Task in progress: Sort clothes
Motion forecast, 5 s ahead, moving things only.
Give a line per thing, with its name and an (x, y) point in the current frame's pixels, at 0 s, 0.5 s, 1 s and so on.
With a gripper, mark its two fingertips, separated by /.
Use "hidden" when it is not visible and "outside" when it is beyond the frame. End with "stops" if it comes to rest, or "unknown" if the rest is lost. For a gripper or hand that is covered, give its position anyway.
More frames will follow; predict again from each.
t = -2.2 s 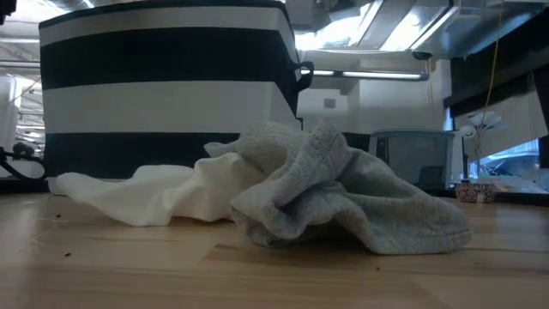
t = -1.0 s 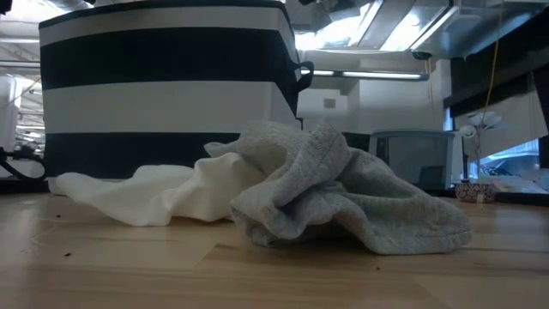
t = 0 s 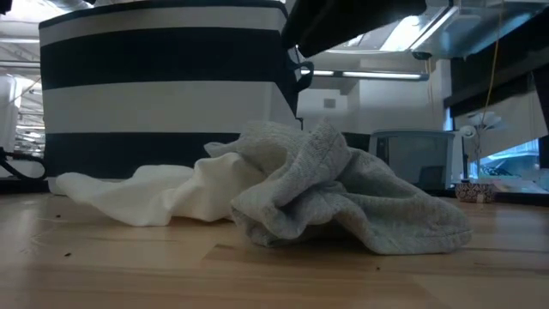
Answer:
grey cloth: (341, 191) (341, 191) (341, 191) (341, 191) (345, 191) (362, 186) (370, 172) (361, 147) (352, 123) hidden hidden
white cloth: (187, 192) (187, 192) (187, 192) (187, 192) (191, 192) (216, 193) (236, 193) stops
right gripper: (285, 46)/(304, 55) (287, 43)/(313, 47) (256, 124)/(275, 144) (226, 93)/(235, 112) (261, 134)/(264, 167) (316, 151)/(320, 181) (351, 146)/(356, 170) (349, 118)/(349, 137) (347, 89)/(342, 104) outside outside

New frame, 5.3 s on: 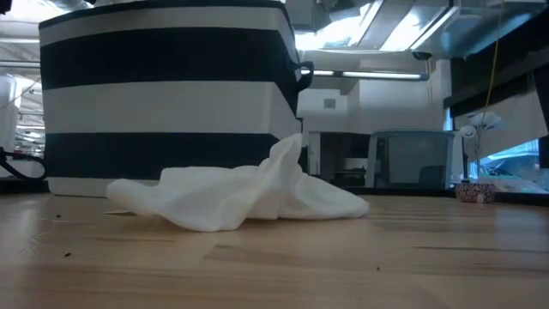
white cloth: (239, 192) (239, 192) (239, 192) (239, 192) (239, 192) (239, 192) (223, 192) (201, 192) (194, 146) hidden hidden
right gripper: outside outside outside outside (291, 77)/(327, 93) (273, 129)/(302, 151) (250, 174)/(264, 199) (237, 186)/(238, 206) (253, 129)/(254, 142) outside outside

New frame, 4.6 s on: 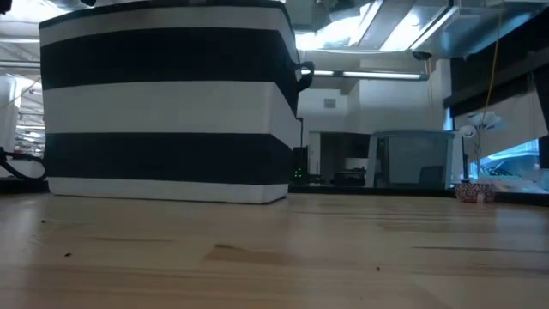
white cloth: hidden hidden hidden hidden hidden hidden hidden hidden (231, 31) (250, 47) (254, 48)
black and white striped basket: (172, 103) (172, 103) (172, 103) (172, 103) (172, 103) (172, 103) (172, 103) (182, 106) (205, 115) (220, 123) (224, 124)
left gripper: outside outside outside outside outside outside outside (158, 21)/(155, 30) (195, 61)/(192, 71) (216, 81)/(217, 93) (180, 22)/(188, 48)
right gripper: outside outside outside outside outside (385, 22)/(389, 27) (395, 63)/(398, 68) (399, 83)/(401, 88) (398, 83)/(401, 88) (399, 83)/(401, 88) (405, 78)/(408, 83)

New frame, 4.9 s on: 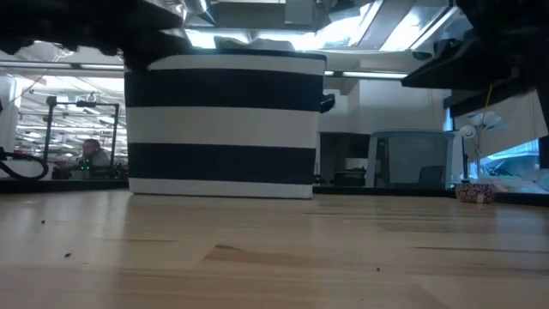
left gripper: (183, 20)/(191, 46) (168, 31)/(176, 55) (152, 43)/(161, 64) (150, 57)/(154, 68) (144, 63)/(145, 69) (133, 56)/(139, 67) (125, 44)/(140, 64) (116, 39)/(136, 60) (108, 34)/(133, 56) (118, 42)/(138, 62) (127, 49)/(143, 68)
right gripper: (401, 81)/(403, 86) (423, 65)/(425, 71) (445, 50)/(448, 55) (445, 55)/(447, 60) (442, 60)/(444, 65) (442, 60)/(444, 65) (440, 62)/(443, 68) (435, 67)/(440, 74) (430, 73)/(436, 81) stops

